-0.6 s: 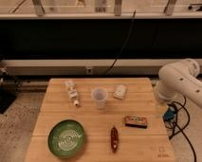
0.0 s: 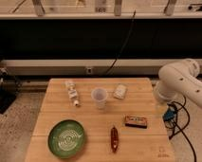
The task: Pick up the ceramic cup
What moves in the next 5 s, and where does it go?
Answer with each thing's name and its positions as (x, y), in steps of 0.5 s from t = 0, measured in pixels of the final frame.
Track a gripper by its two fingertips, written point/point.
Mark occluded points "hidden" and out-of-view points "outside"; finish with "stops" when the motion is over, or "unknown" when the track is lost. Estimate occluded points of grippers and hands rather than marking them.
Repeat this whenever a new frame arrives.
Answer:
robot's right gripper: (158, 117)/(152, 94) (158, 117)/(152, 94) (158, 117)/(152, 94) (149, 113)/(142, 91) (141, 110)/(132, 89) (134, 109)/(123, 90) (127, 110)/(115, 92) (123, 112)/(109, 95) (123, 113)/(109, 97) (123, 113)/(108, 98) (123, 110)/(108, 94)

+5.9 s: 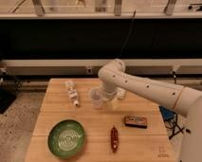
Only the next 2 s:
translucent plastic cup: (97, 98) (97, 98) (100, 100) (103, 101) (104, 99)
robot's right gripper: (113, 110)/(98, 96) (111, 113)/(98, 101) (109, 108)/(104, 105) (108, 104)/(107, 103) (111, 102)/(109, 101)

